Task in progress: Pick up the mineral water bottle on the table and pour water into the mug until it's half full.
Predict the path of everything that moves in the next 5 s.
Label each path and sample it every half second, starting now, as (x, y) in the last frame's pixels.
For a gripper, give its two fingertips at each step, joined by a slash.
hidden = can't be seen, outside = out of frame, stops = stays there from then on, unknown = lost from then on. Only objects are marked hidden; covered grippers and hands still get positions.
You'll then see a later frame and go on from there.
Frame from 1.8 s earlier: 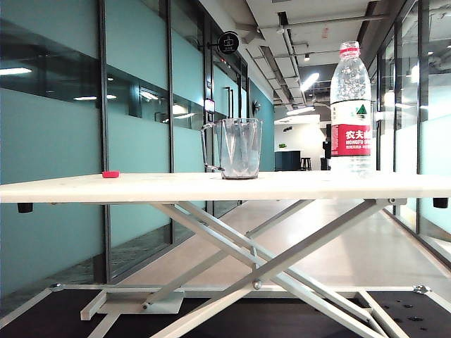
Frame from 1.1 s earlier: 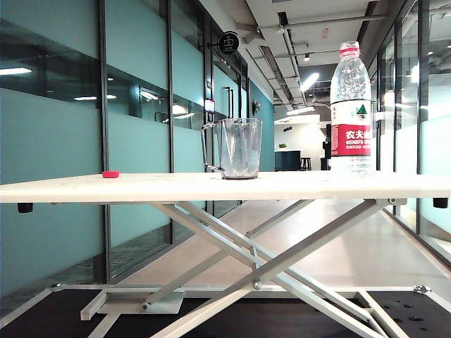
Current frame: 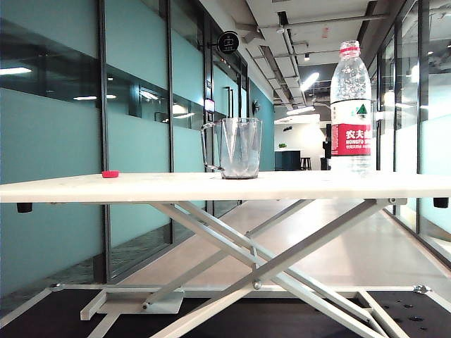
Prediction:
clear water bottle with red label: (351, 111) (351, 111) (351, 111) (351, 111) (351, 112) (335, 110) (323, 104) (321, 100) (320, 97) (324, 95) (326, 94)
robot's right gripper: outside (373, 87)/(421, 85) (342, 122)/(382, 119) (328, 135)/(364, 132) (333, 132)/(349, 130) (324, 132)/(338, 125) (314, 114)/(323, 100) (323, 112)/(325, 94) (328, 111)/(326, 93) (335, 109)/(330, 91) (336, 104)/(332, 86)

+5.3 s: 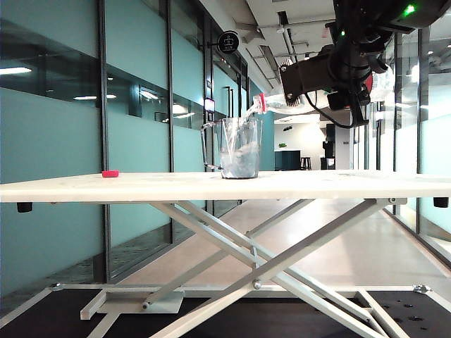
clear water bottle with red label: (326, 94) (317, 97) (315, 112) (305, 104) (305, 113) stops
robot's right gripper: (336, 104)/(332, 86) (311, 116)/(321, 102) (300, 134)/(314, 133) (285, 120)/(303, 121) (282, 133)/(311, 134) (289, 130)/(317, 133) (316, 92)/(346, 96) (402, 71)/(404, 72) outside outside outside

